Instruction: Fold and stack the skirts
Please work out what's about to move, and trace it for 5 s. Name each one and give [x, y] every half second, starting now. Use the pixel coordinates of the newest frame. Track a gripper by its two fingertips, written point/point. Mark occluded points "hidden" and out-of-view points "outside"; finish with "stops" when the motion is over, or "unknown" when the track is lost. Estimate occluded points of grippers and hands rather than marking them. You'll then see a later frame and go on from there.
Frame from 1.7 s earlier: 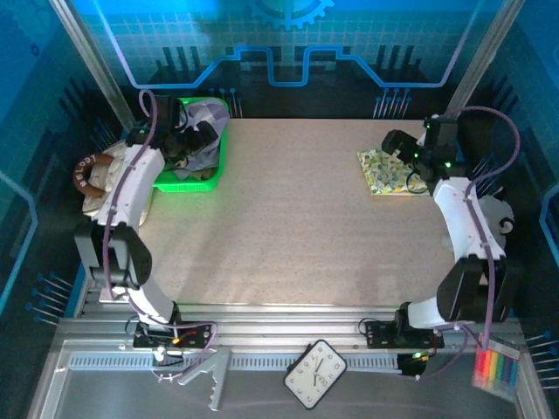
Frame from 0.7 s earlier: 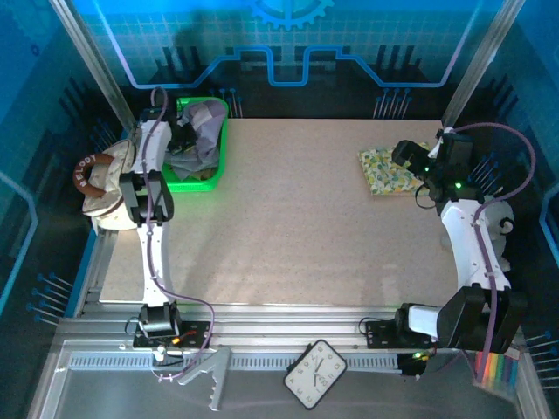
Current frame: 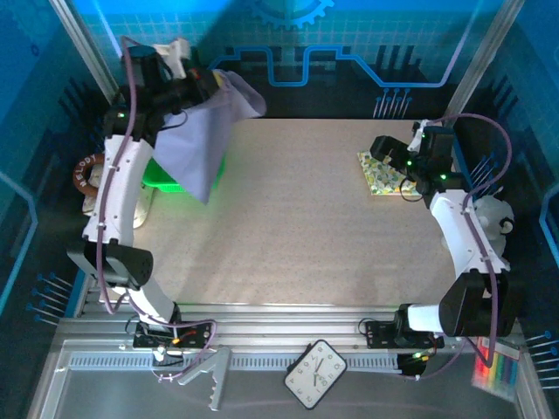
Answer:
purple cloth skirt: [203, 133] [243, 169] [270, 181] [297, 189] stops
robot's left gripper: [217, 79]/[218, 79] [285, 133]/[285, 133] [319, 160]/[320, 159] [313, 157]/[328, 153] [248, 185]/[271, 170] [257, 206]/[265, 200] [259, 175]/[260, 175] [247, 203]/[261, 194] [257, 236]/[274, 243] [255, 235]/[264, 245] [256, 231]/[257, 232]
robot's right gripper: [377, 145]/[403, 157] [352, 152]/[375, 159] [329, 181]/[348, 184] [335, 183]/[358, 186] [335, 187]/[361, 192] [342, 191]/[360, 197] [351, 193]/[355, 194] [338, 188]/[354, 192] [335, 179]/[363, 185] [337, 181]/[365, 186] [341, 183]/[369, 188]

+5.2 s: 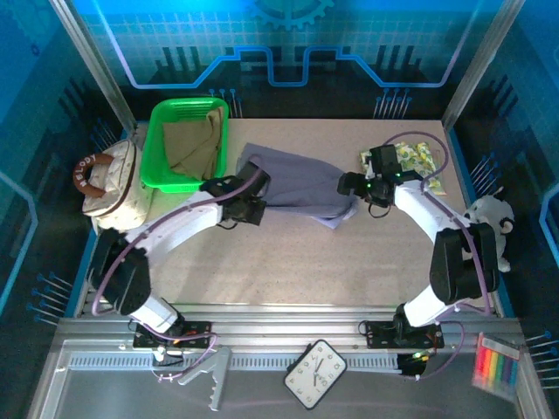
purple cloth skirt: [296, 185] [295, 189] [286, 196] [280, 200] [280, 200] [277, 197] [283, 174] [297, 167] [299, 127] [288, 190] [289, 214]
robot's left gripper: [251, 214]/[252, 214] [248, 213]/[249, 213] [213, 181]/[214, 181] [223, 204]/[223, 204] [223, 204]/[224, 204] [222, 206]/[222, 205] [199, 154]/[200, 154] [205, 99]/[206, 99] [219, 93]/[220, 93] [197, 133]/[197, 133] [236, 132]/[243, 131]
robot's right gripper: [343, 188]/[369, 196] [346, 215]/[350, 217] [352, 178]/[359, 180] [335, 204]/[351, 221] [320, 208]/[334, 214] [318, 213]/[319, 214] [356, 150]/[356, 150] [380, 116]/[380, 116] [371, 108]/[372, 108] [370, 152]/[371, 152] [350, 160]/[357, 159]

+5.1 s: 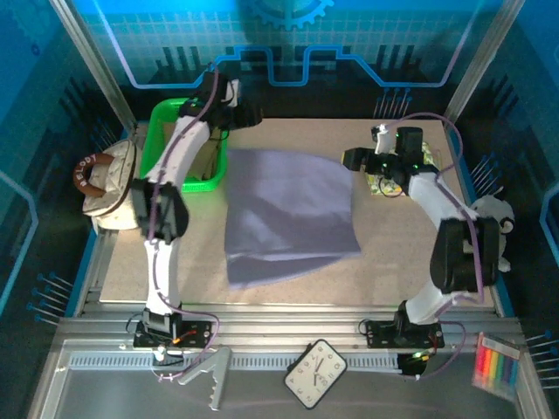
purple cloth skirt: [290, 215] [293, 215] [293, 210] [293, 205] [293, 201] stops
robot's left gripper: [238, 121]/[257, 117] [253, 149]/[278, 140] [263, 172]/[284, 158] [274, 154]/[294, 141] [265, 174]/[285, 157] [252, 241]/[271, 219] [233, 251]/[252, 229] [246, 239]/[269, 221] [239, 246]/[261, 228] [236, 249]/[258, 232] [236, 248]/[258, 232]
robot's right gripper: [343, 157]/[359, 158] [332, 155]/[357, 159] [308, 162]/[332, 171] [322, 178]/[347, 188] [335, 199]/[361, 212] [324, 188]/[347, 202] [318, 178]/[339, 193] [322, 192]/[346, 207] [317, 219]/[341, 233] [320, 225]/[345, 238] [331, 225]/[359, 236]

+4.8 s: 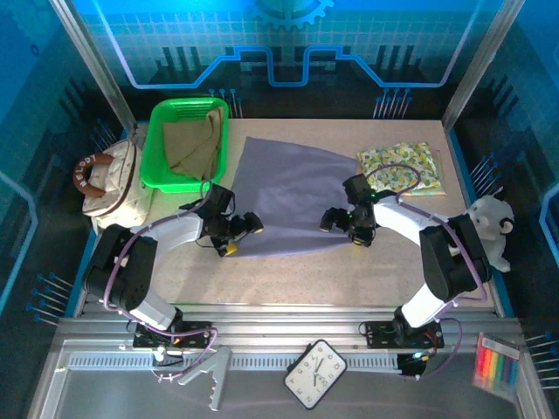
robot's left gripper: [236, 248]/[258, 232] [220, 252]/[243, 234] [216, 263]/[227, 250] [216, 264]/[224, 254] [218, 262]/[221, 258] [222, 252]/[222, 251] [219, 226]/[219, 226] [226, 204]/[227, 204] [224, 206]/[224, 206] stops
robot's right gripper: [326, 229]/[353, 240] [334, 216]/[362, 229] [333, 211]/[360, 226] [333, 213]/[360, 228] [333, 215]/[359, 229] [334, 215]/[360, 230] [336, 209]/[362, 224] [346, 235]/[359, 244] [342, 242]/[350, 248] [340, 240]/[346, 244] [339, 239]/[343, 242]

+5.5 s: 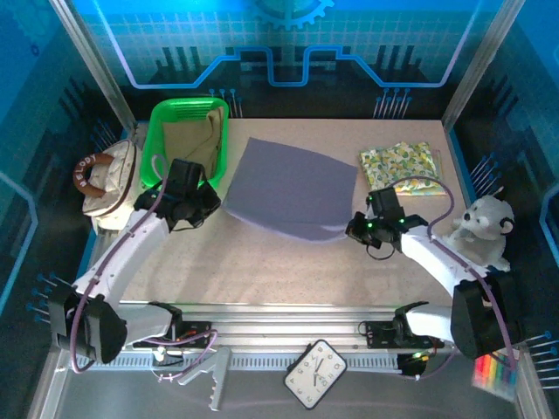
purple cloth skirt: [292, 190] [289, 181] [287, 172] [286, 166] [286, 162] [288, 166] [291, 168] [291, 168] [293, 203] [292, 223] [291, 221]
robot's left gripper: [215, 204]/[215, 204] [228, 143]/[228, 143] [235, 121]/[236, 121] [239, 122]/[240, 122] [241, 112]/[242, 112] [243, 118]/[249, 115] [246, 130]/[266, 114] [259, 171]/[278, 155] [255, 214]/[276, 198] [249, 210]/[271, 193] [248, 197]/[269, 179]
robot's right gripper: [348, 231]/[348, 232] [355, 193]/[355, 193] [355, 175]/[355, 175] [354, 174]/[354, 175] [356, 167]/[356, 167] [354, 163]/[359, 168] [332, 151]/[351, 168] [311, 172]/[331, 188] [314, 195]/[335, 209] [309, 196]/[331, 211] [311, 187]/[333, 201]

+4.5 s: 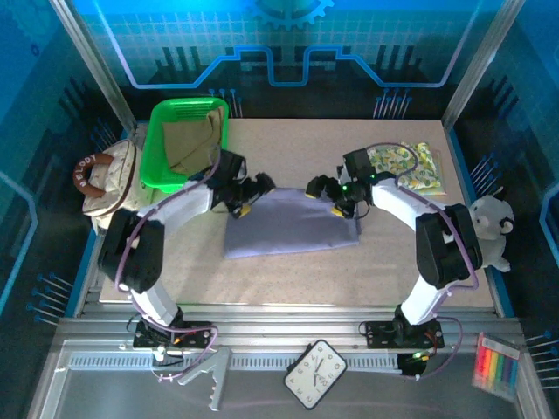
robot's left gripper: [250, 209]/[271, 191] [248, 197]/[269, 179] [248, 198]/[270, 181] [251, 243]/[269, 221] [246, 229]/[264, 208] [215, 230]/[235, 210] [210, 235]/[231, 215] [212, 236]/[232, 215] [215, 237]/[235, 217] [219, 236]/[236, 219] [234, 239]/[241, 233]
robot's right gripper: [308, 195]/[331, 210] [311, 187]/[333, 201] [323, 182]/[346, 196] [303, 193]/[323, 210] [319, 197]/[341, 211] [342, 228]/[358, 247] [336, 225]/[348, 243] [337, 226]/[346, 242] [340, 226]/[346, 236] [344, 229]/[345, 229] [350, 210]/[351, 211]

